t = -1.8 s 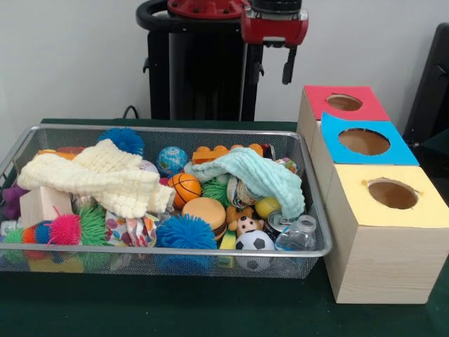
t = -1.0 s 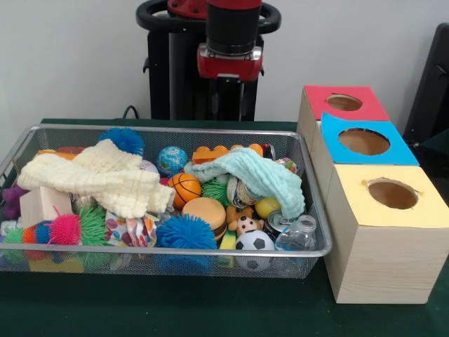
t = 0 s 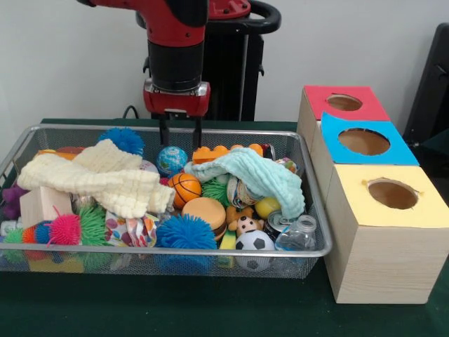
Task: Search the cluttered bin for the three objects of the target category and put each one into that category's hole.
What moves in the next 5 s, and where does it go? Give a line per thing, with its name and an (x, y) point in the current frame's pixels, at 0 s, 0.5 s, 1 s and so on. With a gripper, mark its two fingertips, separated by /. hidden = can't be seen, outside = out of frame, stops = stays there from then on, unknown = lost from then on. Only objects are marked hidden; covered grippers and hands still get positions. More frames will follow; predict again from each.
mint green cloth: (254, 177) (254, 177) (254, 177) (254, 177) (256, 177) (258, 182) stops
gripper: (190, 146)/(167, 144) (190, 150)/(166, 149) (193, 153)/(169, 152) (205, 151)/(180, 151) (238, 163)/(213, 165) (261, 185)/(236, 188) (260, 203)/(236, 206) (259, 208)/(234, 210) (263, 198)/(237, 201) (264, 181)/(237, 183) (275, 183)/(248, 185)

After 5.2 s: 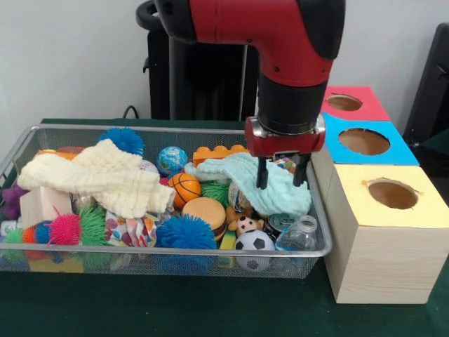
mint green cloth: (258, 183) (258, 183) (254, 185) (246, 186) (241, 185) (241, 185) (232, 183) (194, 176) (156, 177) (144, 182) (150, 184)
cream cloth: (100, 178) (100, 178) (100, 178) (100, 178) (100, 178) (100, 178) (100, 179) (96, 179) (83, 185) (80, 188) (86, 193)
crushed silver can: (245, 194) (245, 194) (245, 194) hidden hidden hidden hidden (220, 185) (216, 185) (215, 185) (219, 186)
gripper: (284, 184)/(258, 187) (302, 192)/(279, 195) (291, 202)/(268, 204) (265, 205)/(242, 205) (250, 208)/(227, 208) (235, 210)/(235, 210) (225, 201)/(225, 201) (178, 172)/(178, 172) (102, 175)/(102, 175) (98, 191)/(98, 191) (120, 199)/(95, 196)

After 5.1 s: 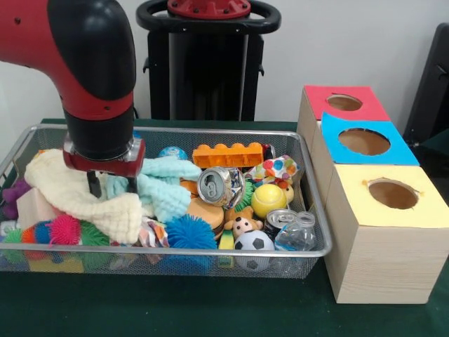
crushed silver can: (220, 187) (220, 187) (220, 187) (220, 187) (220, 187) (221, 187) (223, 187) (228, 184) (236, 185) (240, 187) (240, 187)
gripper: (123, 199)/(96, 196) (130, 192)/(101, 189) (165, 181)/(133, 178) (202, 203)/(172, 203) (217, 220)/(191, 221) (232, 216)/(206, 217) (244, 211)/(219, 213) (259, 208)/(234, 210) (267, 213)/(243, 216) stops

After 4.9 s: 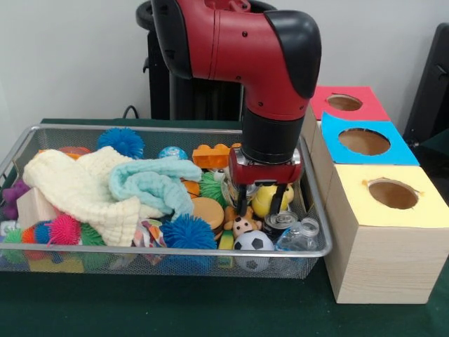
plush monkey: (242, 221) (240, 221) (239, 221) (240, 221) (240, 222) (242, 222) (244, 217) (246, 192) (250, 145) (272, 107) (296, 87)
crushed silver can: (240, 187) (240, 189) (242, 191) (245, 191) (243, 192) (244, 192) (245, 189) (245, 193) (244, 211) (243, 215) (243, 215)
gripper: (265, 213)/(242, 214) (255, 213)/(231, 214) (247, 212)/(222, 213) (255, 216)/(230, 217) (252, 220)/(227, 221) (247, 221)/(234, 221) (237, 220)/(237, 220) (237, 190)/(237, 190) (240, 141)/(240, 141) (263, 98)/(263, 98) (291, 77)/(291, 77)

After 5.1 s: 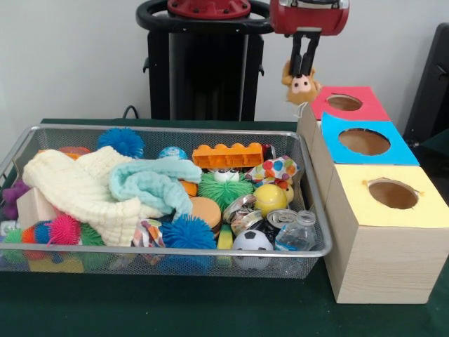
plush monkey: (300, 84) (287, 154) stops
gripper: (294, 75)/(294, 75) (312, 67)/(312, 67) (340, 62)/(340, 62) (340, 65)/(340, 65) (317, 77)/(315, 77) (314, 87)/(290, 86) (293, 107)/(268, 104) (273, 122)/(249, 119) (262, 140)/(238, 136) (278, 151)/(254, 149) (282, 154)/(258, 153)

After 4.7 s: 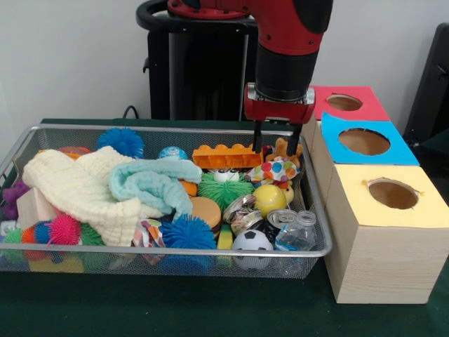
plush monkey: (287, 154) (287, 154) (286, 154) (286, 154) (287, 154) (287, 154) (287, 155) (281, 162) (278, 167) stops
orange toy brick: (227, 156) (227, 156) (227, 156) (227, 156) (227, 156) (227, 156) (227, 156) (222, 152) (217, 148) stops
crumpled polka-dot paper: (274, 171) (274, 171) (274, 171) (274, 171) (274, 171) (274, 171) (274, 172) (271, 171) (269, 171) (266, 171) (264, 170)
gripper: (281, 153)/(256, 151) (282, 155)/(258, 154) (280, 160)/(257, 158) (289, 162)/(266, 162) (293, 160)/(270, 160) (294, 160)/(271, 160) (293, 160)/(271, 160) (281, 168)/(260, 167) (278, 175)/(257, 174) (272, 175)/(264, 174) (267, 174)/(265, 174)

